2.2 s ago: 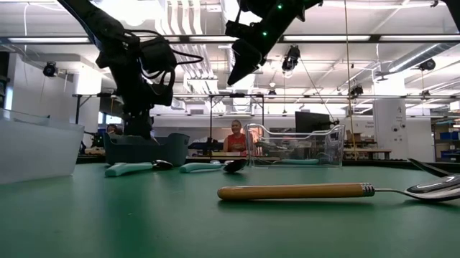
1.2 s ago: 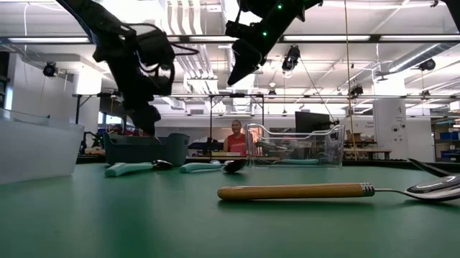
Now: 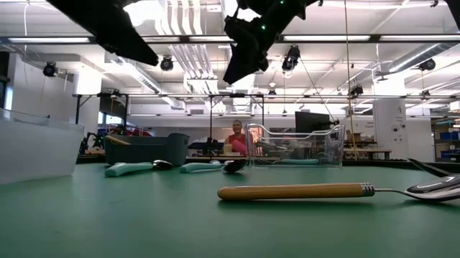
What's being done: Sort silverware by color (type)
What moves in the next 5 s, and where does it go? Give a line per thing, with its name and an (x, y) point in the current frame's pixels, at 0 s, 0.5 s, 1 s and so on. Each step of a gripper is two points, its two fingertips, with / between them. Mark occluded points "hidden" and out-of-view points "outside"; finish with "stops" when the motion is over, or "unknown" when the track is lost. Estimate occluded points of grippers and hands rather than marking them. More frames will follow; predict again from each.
robot's left gripper: (157, 63)/(157, 59) (134, 29)/(131, 27) (123, 12)/(127, 9) (150, 45)/(154, 42) (151, 113)/(153, 112) (145, 134)/(146, 134) (139, 141)/(143, 142) (139, 149)/(144, 150) (142, 152)/(144, 153) (147, 148)/(148, 149) (151, 146)/(152, 146)
robot's right gripper: (226, 80)/(229, 82) (205, 51)/(207, 53) (201, 40)/(201, 40) (208, 30)/(208, 30) (216, 41)/(216, 42) (218, 45)/(218, 45) (220, 47)/(220, 47) stops

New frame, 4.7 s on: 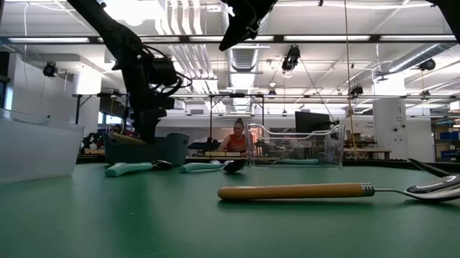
robot's left gripper: (151, 146)/(152, 146) (151, 146)/(152, 147) (151, 143)/(153, 144) (167, 103)/(169, 103) (170, 55)/(171, 53) (170, 46)/(171, 43) (164, 29)/(165, 26) (147, 7)/(147, 3) stops
robot's right gripper: (221, 49)/(221, 50) (222, 50)/(222, 50) (224, 52)/(224, 52) (232, 60)/(232, 60) (252, 73)/(252, 73) (326, 95)/(326, 95) (418, 134)/(417, 134) outside outside outside outside

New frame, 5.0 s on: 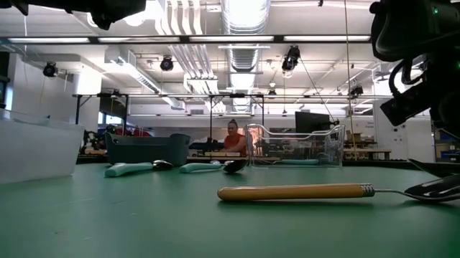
teal-handled spoon: (453, 172) (451, 173) (359, 119) (268, 66) (221, 50) (205, 59) (198, 61) (197, 54) (200, 45) (207, 46) (217, 57)
robot's left gripper: (146, 8)/(145, 4) (147, 9)/(147, 6) (163, 11)/(162, 7) (191, 24)/(190, 21) (199, 53)/(200, 49) (209, 69)/(214, 66) (211, 70)/(211, 70) (217, 43)/(217, 43) (213, 44)/(213, 44) (195, 30)/(194, 24) outside
robot's right gripper: outside outside (354, 113)/(354, 114) (245, 62)/(245, 63) (216, 48)/(217, 48) (207, 43)/(207, 43) (203, 42)/(203, 43) (192, 31)/(198, 39) (192, 29)/(192, 30) (205, 15)/(205, 16) (210, 40)/(210, 41)

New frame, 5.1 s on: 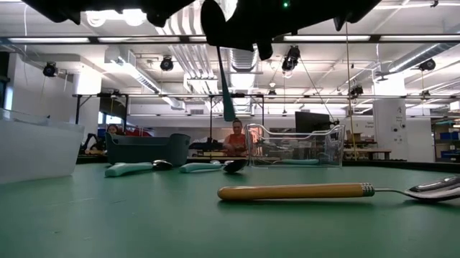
teal-handled spoon: (219, 59) (213, 52) (207, 45) (201, 37) (115, 30) (40, 21) hidden hidden hidden hidden hidden
robot's left gripper: outside (215, 7)/outside (214, 7)/(214, 7) outside (167, 3)/(167, 3) (105, 26)/(105, 26) (43, 65)/(43, 65) (37, 98)/(37, 98) (33, 113)/(33, 113) (32, 121)/(32, 120) (32, 125)/(31, 125)
robot's right gripper: (210, 41)/(210, 42) (208, 38)/(208, 38) (207, 37)/(208, 38) (205, 29)/(211, 38) (210, 31)/(216, 40) (211, 33)/(217, 43) (212, 39)/(218, 49) (210, 49)/(216, 58) (210, 53)/(217, 63) stops

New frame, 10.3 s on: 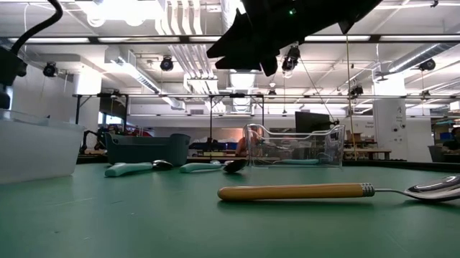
translucent white plastic bin: (30, 147) (30, 147) (33, 147) (43, 146) stops
robot's left gripper: outside outside outside outside outside outside outside outside (31, 76)/(31, 76) (108, 1)/(108, 1) (115, 19)/(115, 19)
robot's right gripper: (210, 56)/(217, 65) (210, 58)/(217, 67) (210, 58)/(217, 67) (210, 58)/(217, 67) (210, 58)/(217, 67) (210, 58)/(217, 67) (211, 59)/(218, 69) (211, 59)/(218, 69) (211, 53)/(218, 64) (201, 56)/(210, 66) (207, 90)/(215, 92)

